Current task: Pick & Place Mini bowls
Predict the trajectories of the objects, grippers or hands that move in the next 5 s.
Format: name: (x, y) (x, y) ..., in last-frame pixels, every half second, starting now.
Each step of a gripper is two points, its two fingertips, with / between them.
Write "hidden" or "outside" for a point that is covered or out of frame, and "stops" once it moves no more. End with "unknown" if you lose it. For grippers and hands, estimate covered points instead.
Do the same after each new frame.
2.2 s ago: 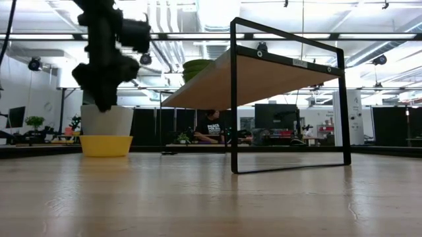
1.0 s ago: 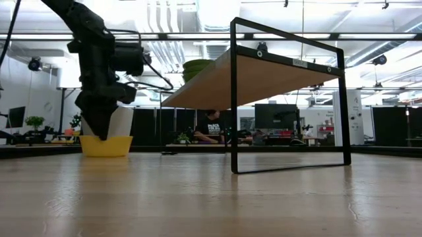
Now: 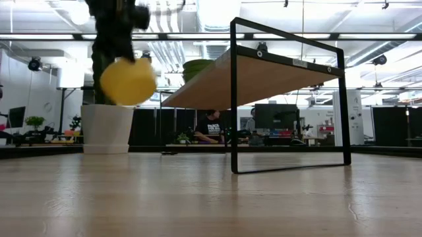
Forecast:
yellow mini bowl: (129, 82) (165, 72) (201, 63) (229, 56) (225, 57) (224, 57) (224, 57) (233, 56) (239, 56) stops
robot's left gripper: (134, 58)/(134, 58) outside (217, 26)/(217, 26) (214, 43)/(214, 43) (215, 47)/(212, 47) (194, 17)/(191, 14) (178, 58)/(178, 58) (198, 53)/(198, 53) (177, 37)/(177, 37) outside outside

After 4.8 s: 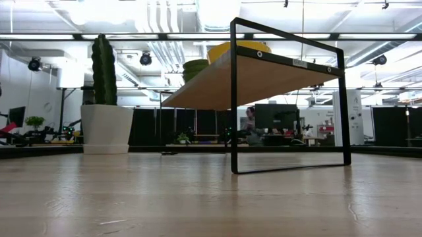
yellow mini bowl: hidden hidden hidden hidden hidden hidden hidden (253, 3) (238, 21) (239, 36) (242, 45)
robot's right gripper: outside outside outside outside outside outside outside (272, 9)/(272, 9) (249, 33)/(249, 33) (257, 53)/(257, 53) (256, 58)/(257, 58)

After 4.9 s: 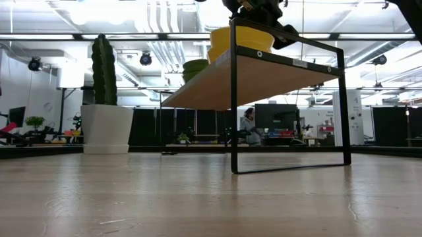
yellow mini bowl: (242, 43) (241, 53) stops
robot's left gripper: outside outside outside outside outside (66, 6)/outside outside outside outside outside outside
robot's right gripper: (257, 57)/(257, 57) (248, 53)/(256, 59) (245, 48)/(247, 50) (246, 59)/(246, 59) (237, 46)/(237, 46) (224, 17)/(224, 17) (222, 11)/(222, 12) (221, 10)/(221, 10) (220, 10)/(220, 10) (216, 7)/(216, 7) (216, 6)/(216, 6)

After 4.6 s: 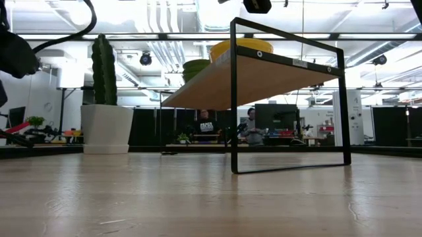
robot's right gripper: (216, 7)/(216, 7) (216, 6)/(216, 6) outside outside outside outside outside outside outside outside outside

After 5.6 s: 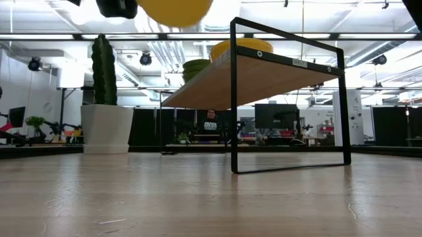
yellow mini bowl: (175, 3) (214, 14) (238, 23) (238, 39) (239, 45) (240, 51) stops
robot's left gripper: outside outside outside outside outside outside outside outside (109, 4)/(109, 4) (95, 17)/(95, 17) (77, 12)/(77, 12)
robot's right gripper: outside outside (220, 8)/(220, 8) (218, 35)/(218, 35) (207, 27)/(213, 31) (210, 0)/(212, 3) outside outside outside (273, 9)/(273, 9) outside

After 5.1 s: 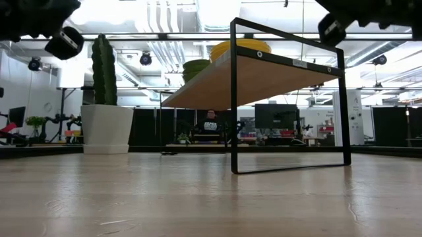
robot's left gripper: (75, 10)/(75, 10) (76, 22)/(76, 22) (77, 23)/(77, 23) (83, 31)/(83, 31) (85, 43)/(85, 43) stops
robot's right gripper: (305, 5)/(305, 5) (330, 16)/(330, 16) (340, 42)/(340, 42) (340, 65)/(340, 65) stops

